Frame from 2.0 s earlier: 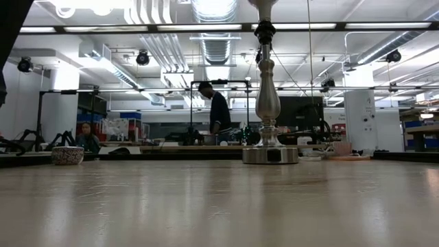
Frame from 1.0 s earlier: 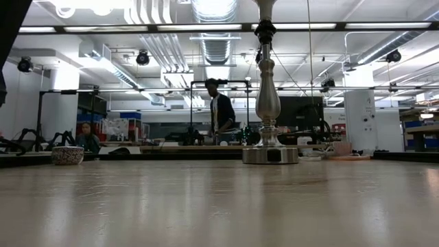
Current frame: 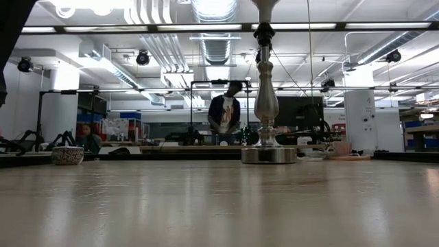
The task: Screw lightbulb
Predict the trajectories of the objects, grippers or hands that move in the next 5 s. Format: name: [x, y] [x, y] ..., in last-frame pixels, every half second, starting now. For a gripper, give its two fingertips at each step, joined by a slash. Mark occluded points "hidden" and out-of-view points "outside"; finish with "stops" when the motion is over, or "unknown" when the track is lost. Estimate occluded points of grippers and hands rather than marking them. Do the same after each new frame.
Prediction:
robot's left gripper: outside outside outside outside outside outside outside outside [253, 2]/[254, 1] [251, 4]/[252, 3] [247, 8]/[248, 7]
robot's right gripper: outside outside outside outside outside outside [281, 4]/[281, 4] [269, 18]/[269, 18] [265, 14]/[265, 14] [266, 10]/[266, 10] [266, 9]/[266, 9]

